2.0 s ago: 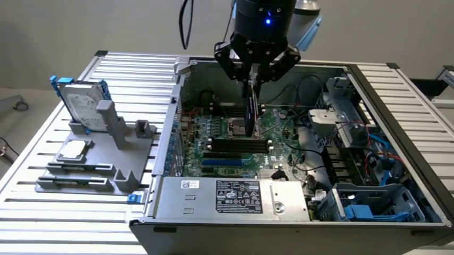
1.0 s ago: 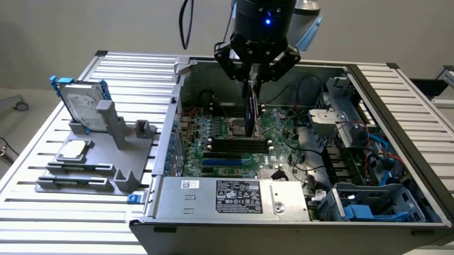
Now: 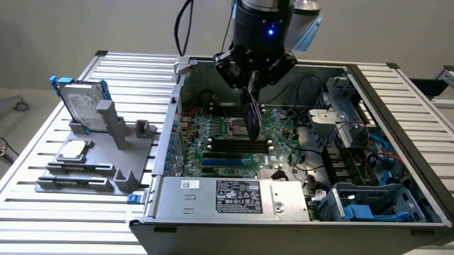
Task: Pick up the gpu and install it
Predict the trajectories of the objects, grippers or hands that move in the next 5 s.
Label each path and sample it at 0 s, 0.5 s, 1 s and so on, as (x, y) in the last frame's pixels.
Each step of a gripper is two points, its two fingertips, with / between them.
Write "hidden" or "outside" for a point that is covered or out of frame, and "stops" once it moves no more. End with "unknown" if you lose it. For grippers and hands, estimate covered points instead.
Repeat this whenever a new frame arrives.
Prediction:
black graphics card: (250, 110) (250, 111) (248, 112) (247, 112) (246, 111) (245, 111) (243, 110) stops
gripper: (252, 99)/(243, 100) (251, 101)/(242, 102) (250, 103)/(242, 105) (249, 103)/(241, 106) (248, 103)/(241, 106) (247, 103)/(240, 106) (246, 103)/(240, 107) stops

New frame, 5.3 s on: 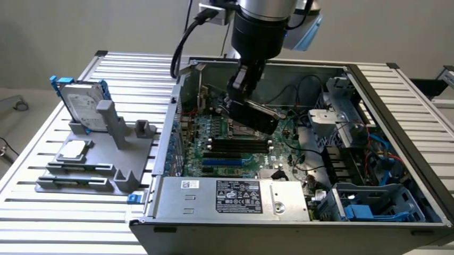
black graphics card: (240, 110) (240, 110) (242, 110) (243, 110) (243, 113) (240, 116) (235, 118) (230, 121) (228, 123) stops
gripper: (243, 104)/(239, 109) (242, 104)/(240, 110) (245, 105)/(244, 110) (247, 106)/(246, 112) (247, 108)/(246, 114) (244, 110)/(243, 116) (238, 113)/(238, 119) (233, 115)/(233, 121) (231, 117)/(231, 123) (231, 120)/(231, 126) (232, 121)/(232, 127)

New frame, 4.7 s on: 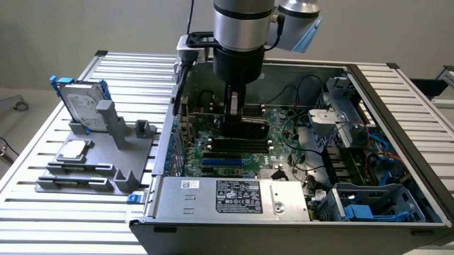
black graphics card: (228, 125) (229, 127) (231, 129) (231, 131) (231, 135) (231, 138) (230, 140) (229, 142) (228, 144) stops
gripper: (232, 120)/(231, 127) (232, 122)/(231, 128) (233, 124)/(233, 130) (234, 128)/(235, 134) (234, 131)/(234, 137) (234, 132)/(234, 139) (234, 135)/(234, 142) (233, 138)/(233, 144) (230, 140)/(231, 147) stops

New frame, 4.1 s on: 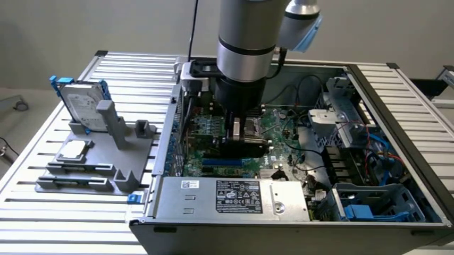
black graphics card: (228, 145) (227, 145) (226, 146) (225, 147) (224, 147) (223, 147) (222, 148) stops

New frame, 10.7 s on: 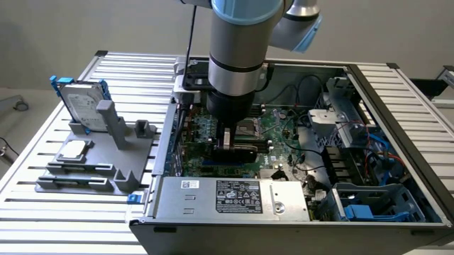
gripper: (222, 147)/(222, 154) (222, 147)/(222, 154) (221, 148)/(221, 154) (221, 148)/(221, 154) (221, 148)/(221, 155) (221, 148)/(221, 155) (221, 142)/(221, 157) (221, 139)/(221, 154) (222, 134)/(222, 148) (222, 131)/(222, 142) (222, 136)/(222, 137)

